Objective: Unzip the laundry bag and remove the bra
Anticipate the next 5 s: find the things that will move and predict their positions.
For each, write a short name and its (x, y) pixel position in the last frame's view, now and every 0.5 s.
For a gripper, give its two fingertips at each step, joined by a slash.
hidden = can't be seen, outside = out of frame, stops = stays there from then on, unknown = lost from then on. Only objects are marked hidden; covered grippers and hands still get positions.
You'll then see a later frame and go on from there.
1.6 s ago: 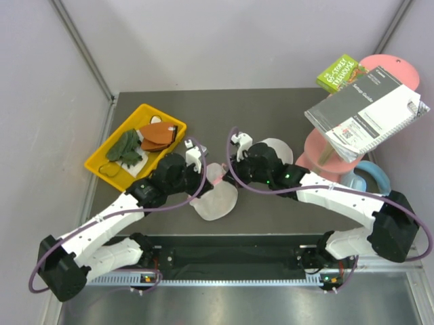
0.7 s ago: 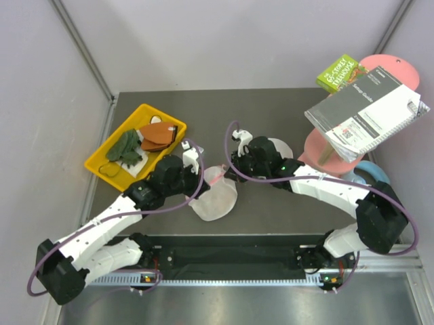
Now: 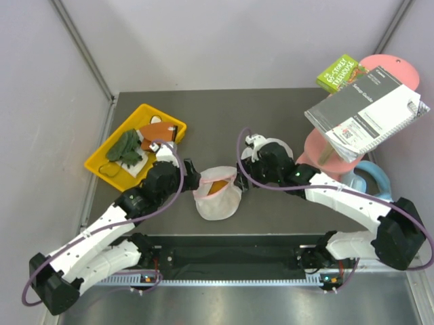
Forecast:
white mesh laundry bag with pink trim: (218, 193) (218, 194) (218, 194) (219, 194) (214, 188) (205, 176) (213, 178) (217, 179) stops
mustard orange bra: (218, 192) (218, 193) (218, 194) (219, 193) (213, 188) (202, 176) (206, 181) stops
robot's left gripper: (180, 176)/(199, 175) (185, 193)/(201, 190) (194, 195)/(200, 193) (197, 194)/(197, 194) (191, 176)/(191, 176) (176, 173)/(176, 173) (181, 187)/(181, 187) (185, 190)/(185, 190) (189, 190)/(189, 190) (183, 184)/(191, 183) (206, 164)/(219, 168)
robot's right gripper: (234, 182)/(250, 175) (214, 175)/(228, 161) (204, 186)/(215, 169) (210, 177)/(210, 176) (209, 150)/(209, 150) (226, 134)/(227, 134) (241, 155)/(241, 155) (244, 169)/(262, 168) (218, 173)/(239, 165) (225, 175)/(244, 171) (229, 179)/(248, 176)

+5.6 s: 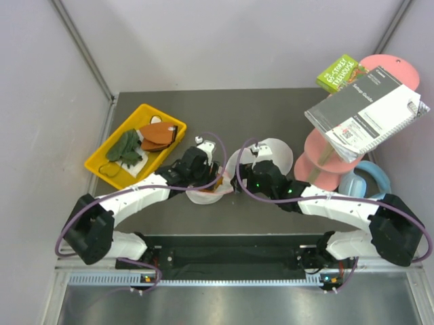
white mesh laundry bag with pink trim: (220, 176) (221, 175) (224, 172) (226, 174) (229, 180) (228, 178) (228, 177) (228, 177) (228, 178) stops
mustard orange bra: (208, 181) (208, 181) (208, 180) (213, 182) (222, 182) (220, 170) (224, 155) (205, 131) (164, 136) (126, 151) (126, 167)
robot's left gripper: (200, 177)/(215, 182) (205, 183)/(212, 186) (211, 178)/(211, 178) (217, 182)/(218, 182) (227, 189)/(227, 189) (221, 168)/(221, 168) (224, 152)/(224, 152) (209, 130)/(209, 130) (142, 112)/(142, 112) (126, 145)/(126, 145) (127, 155)/(127, 155)
robot's right gripper: (232, 181)/(251, 177) (232, 182)/(251, 178) (229, 187)/(247, 182) (229, 182)/(238, 179) (239, 176)/(239, 176) stops

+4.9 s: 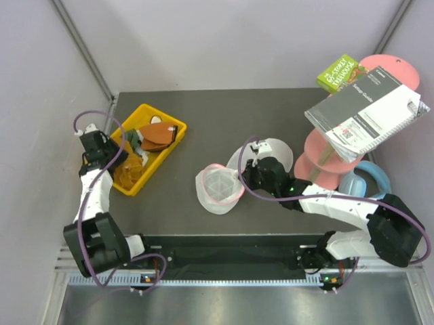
white mesh laundry bag with pink trim: (228, 181) (228, 181) (227, 181) (227, 181) (226, 182) (224, 182) (226, 179) (227, 183) (224, 189) (225, 193) (226, 193)
robot's left gripper: (127, 153)/(127, 153) (119, 163)/(135, 148) (108, 160)/(127, 146) (131, 141)/(154, 133) (173, 171)/(193, 166) (178, 195)/(197, 189) (180, 199)/(198, 192) (191, 190)/(206, 183) (194, 187)/(207, 179) (194, 186)/(207, 178) (189, 177)/(206, 170)
robot's right gripper: (239, 176)/(240, 176) (238, 177)/(240, 177) (238, 179)/(251, 175) (244, 167)/(261, 163) (246, 163)/(257, 161) (249, 161)/(249, 161) (251, 151)/(251, 151) (241, 155)/(241, 154) (231, 182)/(231, 182) (217, 211)/(217, 210) (219, 221)/(219, 221)

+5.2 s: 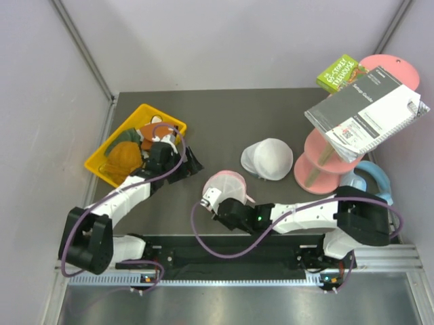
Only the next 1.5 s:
robot's left gripper: (185, 175)/(203, 167) (179, 174)/(197, 166) (171, 167)/(190, 161) (157, 159)/(179, 155)
robot's right gripper: (221, 214)/(221, 213) (222, 210)/(231, 199) (225, 190)/(244, 175) (254, 159)/(276, 153)

